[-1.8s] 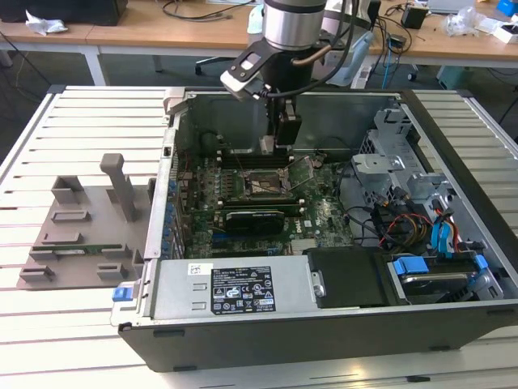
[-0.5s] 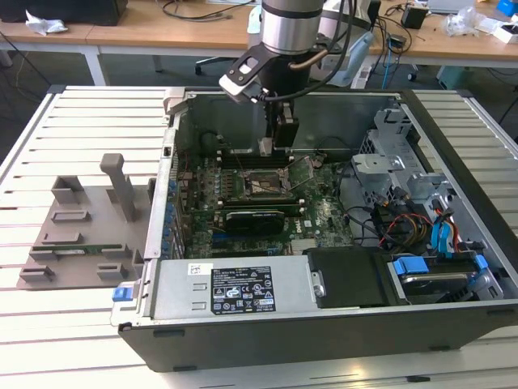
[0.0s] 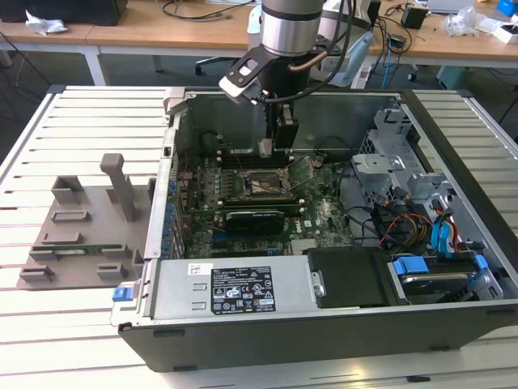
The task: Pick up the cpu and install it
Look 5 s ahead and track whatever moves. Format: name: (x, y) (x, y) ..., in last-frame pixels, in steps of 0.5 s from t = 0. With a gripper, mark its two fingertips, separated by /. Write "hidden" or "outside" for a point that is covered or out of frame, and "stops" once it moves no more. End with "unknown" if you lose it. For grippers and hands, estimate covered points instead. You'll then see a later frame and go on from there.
square silver CPU: (273, 148) (272, 149) (272, 151) (272, 152) (272, 153) (272, 154) stops
gripper: (276, 159)/(271, 143) (275, 161)/(271, 144) (275, 162)/(271, 146) (275, 164)/(271, 147) (275, 165)/(270, 148) (275, 166)/(270, 149) (275, 166)/(270, 150) (274, 167)/(270, 150) stops

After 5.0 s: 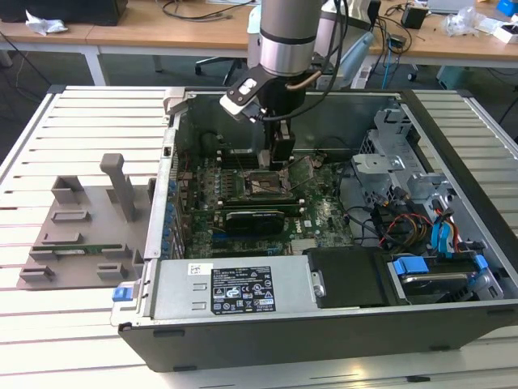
square silver CPU: (271, 158) (270, 161) (268, 164) (267, 167) (267, 169) (266, 171) (266, 172) (266, 174) (265, 175) stops
gripper: (274, 170)/(269, 154) (272, 173)/(268, 157) (270, 177)/(266, 160) (269, 180)/(265, 164) (268, 182)/(265, 166) (268, 183)/(265, 167) (268, 185)/(265, 168) (268, 186)/(264, 170) (267, 188)/(264, 171) stops

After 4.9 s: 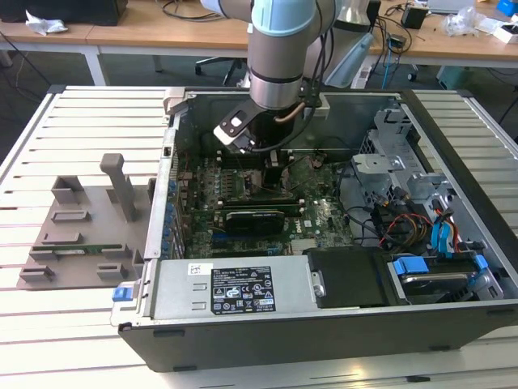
gripper: (266, 191)/(262, 174) (266, 192)/(263, 176) (266, 193)/(263, 177) (266, 194)/(263, 178) (266, 195)/(263, 176) (266, 195)/(263, 176) (266, 194)/(262, 175) (264, 194)/(261, 175) (265, 189)/(261, 170) (265, 185)/(262, 166) (264, 177)/(263, 169)

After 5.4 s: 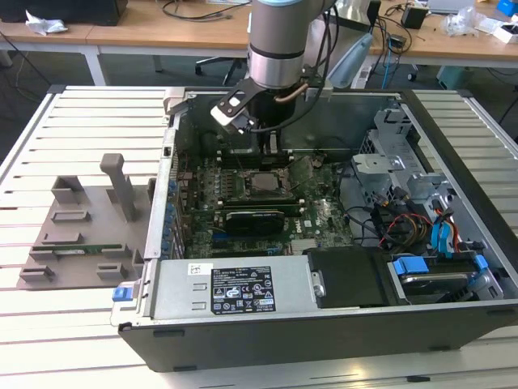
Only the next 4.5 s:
gripper: (264, 170)/(264, 169) (265, 165)/(264, 165) (265, 160)/(265, 160) (265, 156)/(265, 156) (266, 153)/(266, 152) (266, 148)/(266, 147) (267, 144)/(267, 144) (267, 140)/(267, 140) stops

